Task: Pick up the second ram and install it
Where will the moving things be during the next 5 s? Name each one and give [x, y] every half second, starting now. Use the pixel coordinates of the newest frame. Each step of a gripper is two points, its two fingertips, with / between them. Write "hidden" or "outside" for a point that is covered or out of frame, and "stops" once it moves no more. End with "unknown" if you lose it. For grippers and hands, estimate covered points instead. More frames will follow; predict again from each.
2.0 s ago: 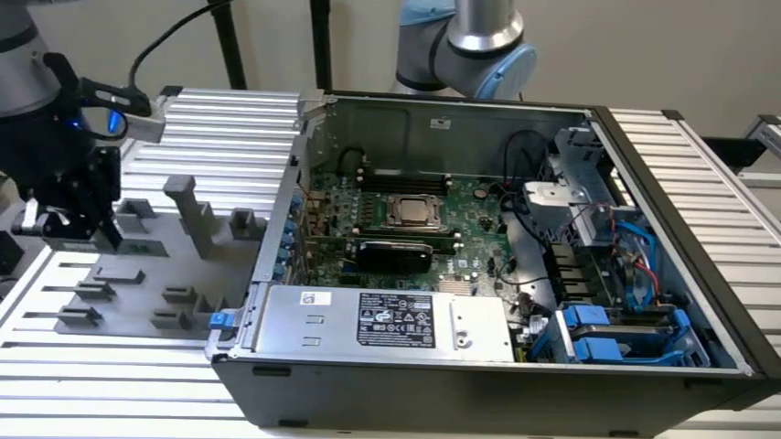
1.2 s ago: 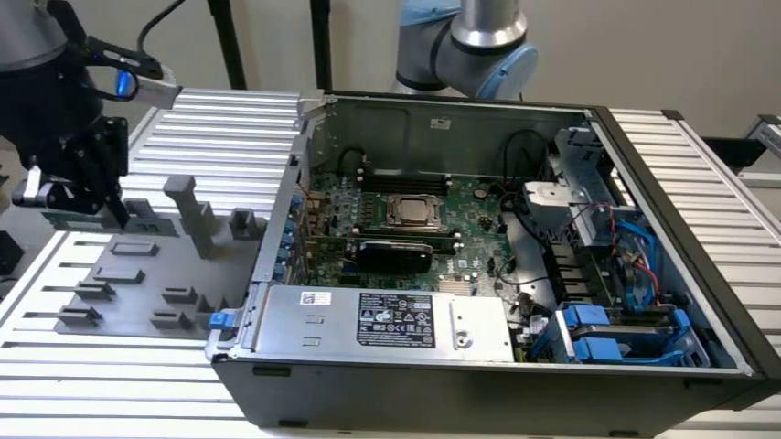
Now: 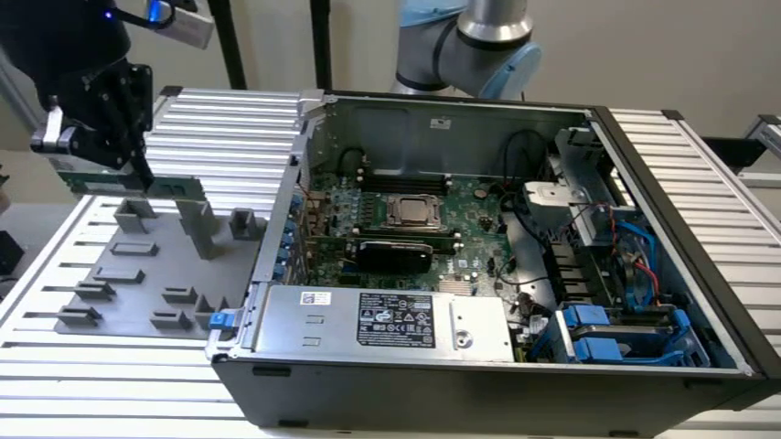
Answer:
green RAM stick: [132, 187] [146, 168] [165, 155] [189, 151] [214, 148] [238, 144] [263, 142] [290, 143] [317, 145] [339, 148] [360, 150]
gripper: [143, 183]/[143, 183] [157, 165]/[157, 165] [176, 147]/[176, 147] [199, 139]/[199, 139] [225, 138]/[225, 138] [251, 139]/[251, 139] [278, 139]/[278, 139] [304, 140]/[304, 140] [331, 143]/[331, 143] [355, 147]/[355, 147] [372, 149]/[372, 149]

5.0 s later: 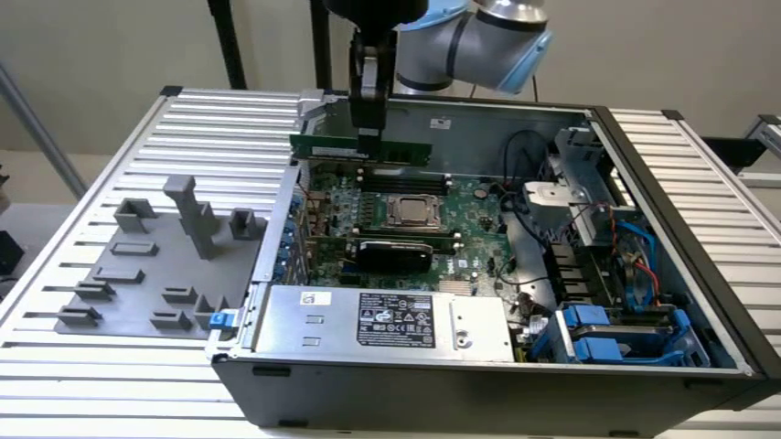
green RAM stick: [360, 150] [373, 150] [385, 149] [395, 148] [401, 147] [408, 146] [410, 148] [411, 149] stops
gripper: [372, 149]/[372, 149] [385, 148]/[385, 148] [395, 147]/[395, 147] [404, 145]/[404, 145] [411, 144]/[411, 144] [416, 144]/[416, 144] [420, 147]/[420, 147] stops

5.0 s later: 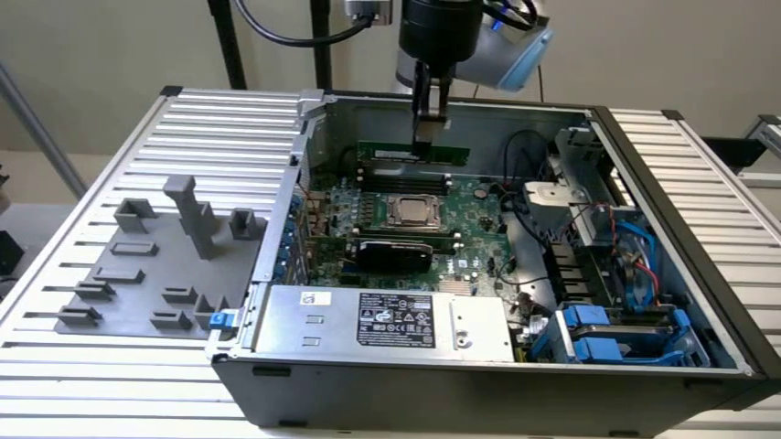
green RAM stick: [412, 154] [412, 160] [412, 166] [412, 173] [412, 179] [412, 185] [412, 190] [412, 195] [412, 200] [412, 205] [411, 210]
gripper: [421, 152]/[421, 152] [420, 158]/[420, 158] [419, 164]/[419, 164] [418, 172]/[418, 172] [419, 179]/[419, 179] [421, 185]/[421, 185] [421, 190]/[421, 190] [420, 195]/[420, 195] [419, 200]/[419, 200] [418, 205]/[418, 205] [417, 210]/[417, 210]

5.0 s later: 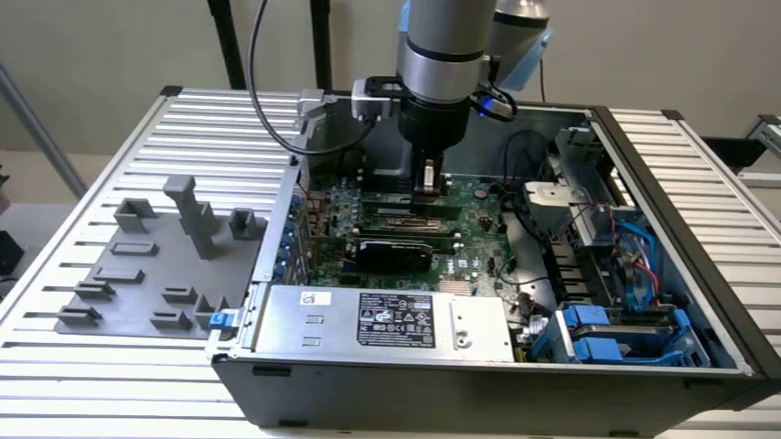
green RAM stick: [411, 210] [410, 215] [409, 220] [409, 225] stops
gripper: [417, 210]/[417, 210] [416, 215]/[416, 215] [414, 219]/[414, 219] [414, 223]/[414, 223] stops

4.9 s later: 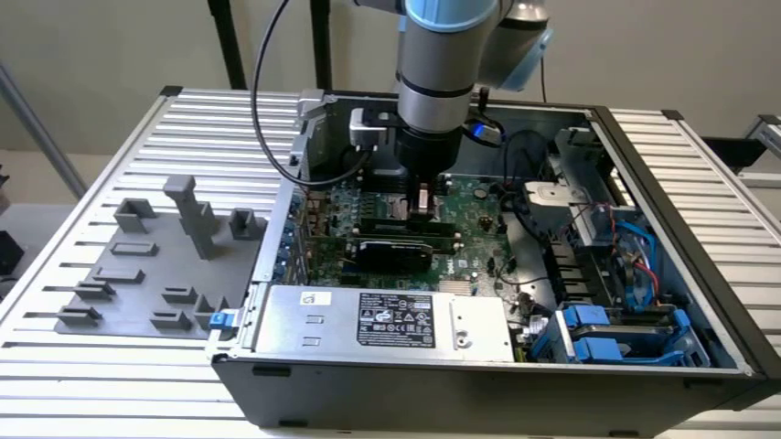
gripper: [413, 226]/[413, 226] [413, 226]/[413, 226] [413, 226]/[413, 226] [413, 226]/[413, 226] [413, 226]/[413, 226] [413, 227]/[413, 227] [413, 228]/[413, 228] [413, 220]/[414, 234] [413, 198]/[416, 243] [413, 194]/[416, 239] [413, 221]/[413, 221]

